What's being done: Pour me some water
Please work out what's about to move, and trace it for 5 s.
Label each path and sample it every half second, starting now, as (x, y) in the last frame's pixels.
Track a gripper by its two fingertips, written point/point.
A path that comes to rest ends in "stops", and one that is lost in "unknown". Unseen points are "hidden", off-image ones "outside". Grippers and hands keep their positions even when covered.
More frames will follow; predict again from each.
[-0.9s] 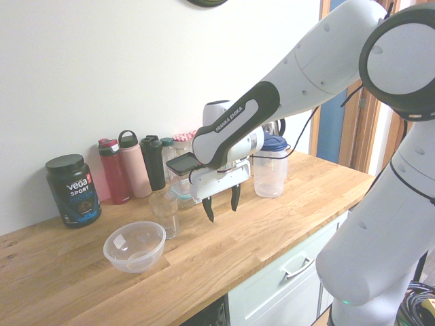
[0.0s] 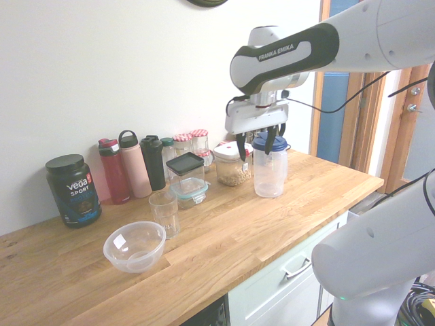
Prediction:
clear pitcher with blue lid: (270, 166) (270, 166) (270, 166) (270, 166) (270, 162) (270, 155) (254, 155) (224, 159) (209, 168) (203, 177) (198, 181)
white robot gripper with black fingers: (243, 161)/(267, 154) (268, 154)/(290, 149) (274, 156)/(294, 151) (272, 162)/(288, 156) (274, 160)/(286, 154) (278, 151)/(288, 145) (266, 146)/(272, 141) (238, 145)/(241, 140) (222, 151)/(222, 146) (210, 159)/(210, 155) (203, 163)/(203, 158)

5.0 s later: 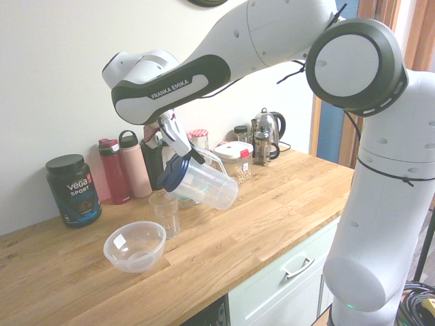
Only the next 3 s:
clear pitcher with blue lid: (198, 181) (204, 169) (230, 139) (251, 159) (261, 167) stops
white robot gripper with black fingers: (203, 163)/(203, 158) (211, 148)/(211, 144) (245, 117)/(247, 113) (264, 146)/(270, 142) (271, 162)/(280, 156) (269, 164)/(279, 159) (268, 167)/(277, 161)

